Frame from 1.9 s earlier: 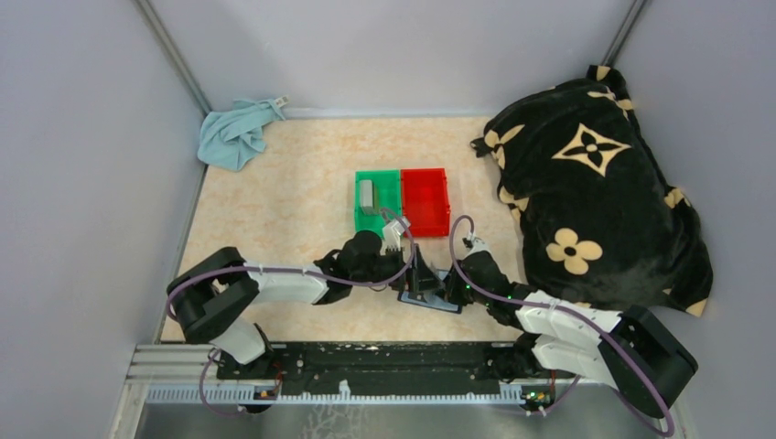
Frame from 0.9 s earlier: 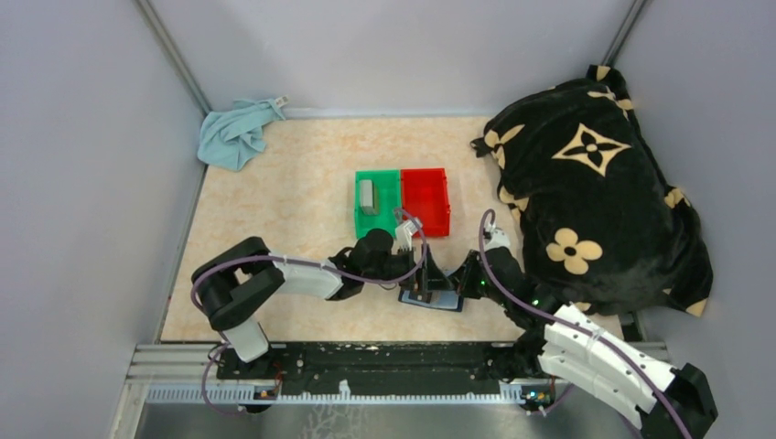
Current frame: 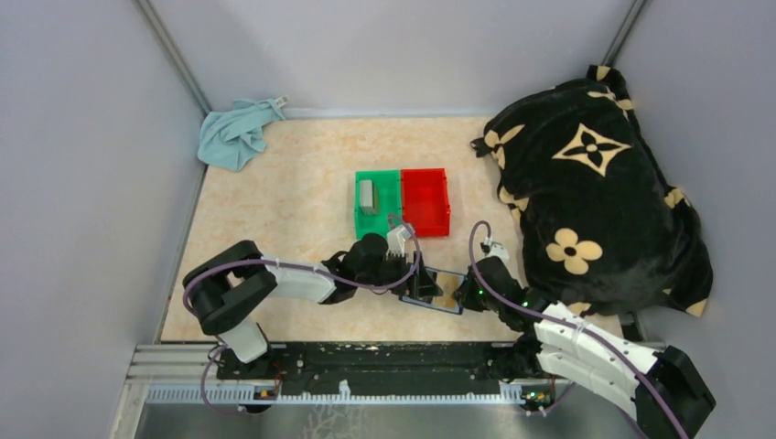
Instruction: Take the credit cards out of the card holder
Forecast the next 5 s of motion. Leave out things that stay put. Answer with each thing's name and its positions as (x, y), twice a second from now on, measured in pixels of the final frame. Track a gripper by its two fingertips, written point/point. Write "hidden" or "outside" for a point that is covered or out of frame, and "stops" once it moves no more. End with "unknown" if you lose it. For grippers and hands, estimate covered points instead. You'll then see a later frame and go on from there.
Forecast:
robot's left gripper: (425, 288)/(442, 292) (424, 289)/(441, 293) (430, 296)/(432, 296) (416, 282)/(427, 285) (411, 296)/(411, 296) stops
robot's right gripper: (454, 295)/(454, 295) (447, 291)/(447, 291) (442, 292)/(442, 292) (437, 292)/(437, 292) (437, 292)/(437, 292) (438, 293)/(438, 293) (433, 291)/(437, 292) (433, 291)/(436, 292) (429, 285)/(432, 286) stops

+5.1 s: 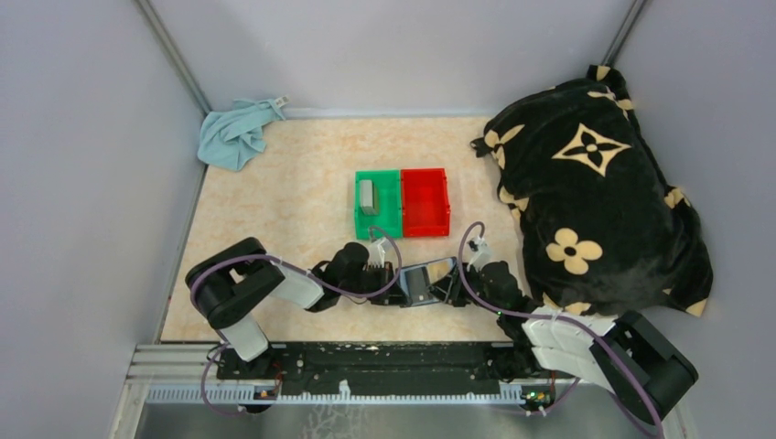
dark blue card holder: (429, 281) (415, 290) (419, 296) (420, 296) (421, 296) (421, 295) (422, 295) (422, 296) (420, 297) (419, 297) (414, 302)
black credit card: (417, 285) (407, 297) (409, 295) (409, 295) (410, 294) (411, 294) (412, 294) (411, 295) (411, 296) (409, 297) (405, 302)
robot's left gripper: (411, 302)/(411, 302) (412, 305)/(412, 305) (410, 300)/(410, 300) (402, 291)/(402, 291) (399, 294)/(399, 294) (401, 295)/(401, 295) (401, 295)/(401, 295) (401, 295)/(401, 295) (400, 296)/(400, 296) stops
robot's right gripper: (425, 289)/(428, 289) (414, 295)/(417, 295) (416, 302)/(420, 302) (416, 301)/(420, 301) (417, 295)/(422, 295) (417, 294)/(427, 293) (412, 290)/(421, 290) (413, 292)/(421, 292) (412, 294)/(419, 293) (411, 292)/(418, 292) (407, 299)/(413, 298)

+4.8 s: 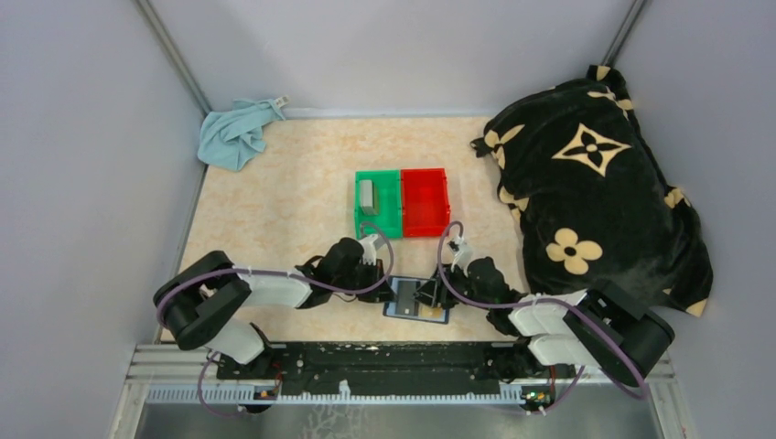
robot's left gripper: (397, 298)/(397, 298) (394, 292)/(394, 292) (380, 306)/(380, 306) (376, 312)/(376, 312) (376, 310)/(376, 310) (376, 309)/(376, 309) (386, 297)/(386, 297) (385, 302)/(385, 302) stops
robot's right gripper: (410, 295)/(416, 295) (403, 302)/(408, 301) (402, 299)/(403, 298) (395, 324)/(395, 324) (400, 327)/(400, 327) (403, 314)/(403, 314) (410, 292)/(417, 292) (411, 293)/(417, 293) (408, 296)/(415, 295) (407, 301)/(412, 300) (403, 301)/(408, 300)

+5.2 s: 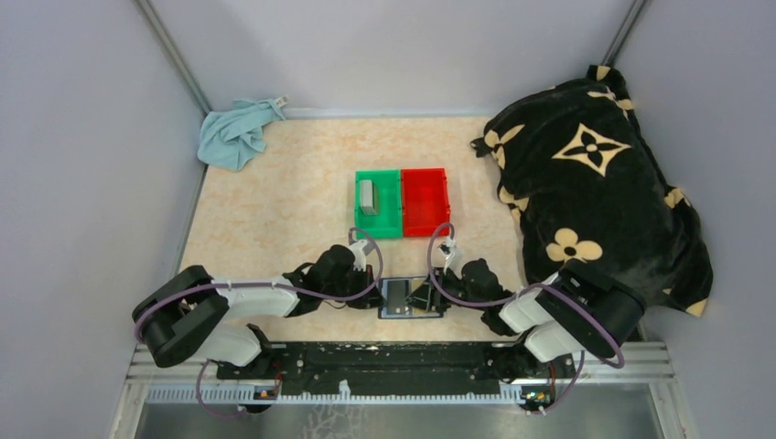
dark blue card holder: (411, 297) (406, 292) (403, 289) (406, 289) (411, 290) (415, 291) (413, 287) (412, 285) (410, 286) (414, 284) (419, 283)
black credit card: (399, 297) (395, 295) (393, 293) (398, 294) (404, 294) (409, 295) (406, 289) (403, 286) (402, 286) (407, 284) (419, 282)
robot's right gripper: (402, 300)/(407, 300) (398, 296)/(402, 296) (390, 295)/(394, 295) (387, 296)/(391, 295) (396, 296)/(400, 296) (407, 296)/(411, 295) (405, 289)/(408, 289) (399, 288)/(401, 289) (397, 288)/(398, 288) (402, 287)/(404, 288) (420, 279)/(423, 280)

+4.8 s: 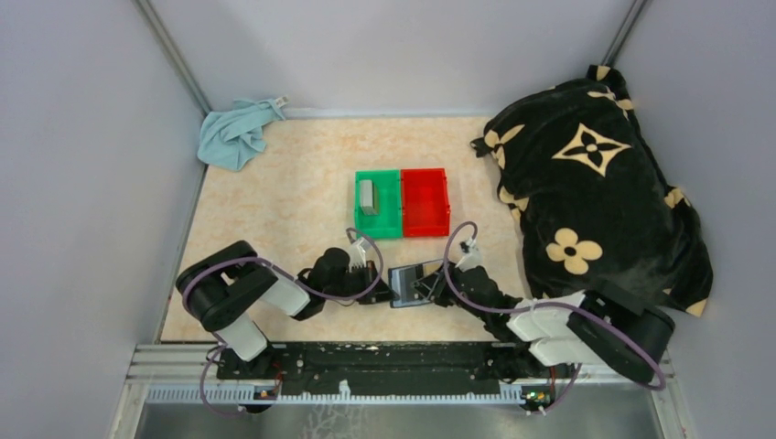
black credit card: (413, 283) (428, 281) (421, 282) (406, 289) (404, 294) (401, 301) (401, 303) (394, 282) (383, 248) (380, 228) (376, 221)
robot's left gripper: (397, 295)/(397, 295) (397, 295)/(397, 295) (385, 276)/(400, 281) (387, 270)/(393, 278) (390, 283)/(391, 289) (391, 290)/(392, 295) (393, 294)/(393, 294) (385, 269)/(385, 269) (368, 247)/(368, 247) (379, 224)/(379, 224) (373, 219)/(373, 219)
robot's right gripper: (412, 283)/(415, 284) (428, 282)/(428, 282) (428, 278)/(428, 278) (408, 291)/(408, 291) (405, 294)/(405, 294) (402, 299)/(402, 299) (404, 306)/(404, 306) (407, 281)/(417, 273) (391, 222)/(408, 222) (381, 216)/(400, 218) (381, 217)/(398, 220)

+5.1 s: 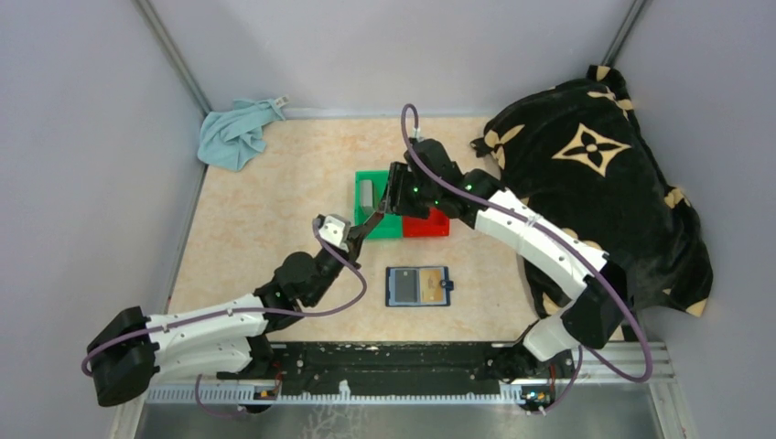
black credit card: (373, 221) (372, 224) (373, 225) (378, 223) hidden hidden hidden hidden hidden (378, 193) (378, 186)
robot's left gripper: (367, 224)/(367, 224) (364, 232)/(364, 232) (371, 231)/(371, 231) (372, 227)/(384, 236) (391, 223)/(399, 228) (382, 230)/(392, 233) (389, 229)/(396, 231) (391, 227)/(391, 227) (386, 223)/(386, 223) (375, 204)/(375, 204) (376, 193)/(376, 193)
robot's right gripper: (378, 209)/(394, 212) (370, 210)/(386, 212) (375, 213)/(376, 214) (379, 212)/(379, 212) (378, 201)/(378, 201) (391, 203)/(391, 203) (389, 206)/(389, 206) (389, 207)/(389, 207) (378, 207)/(399, 205) (414, 192)/(434, 194) (431, 195)/(452, 198)

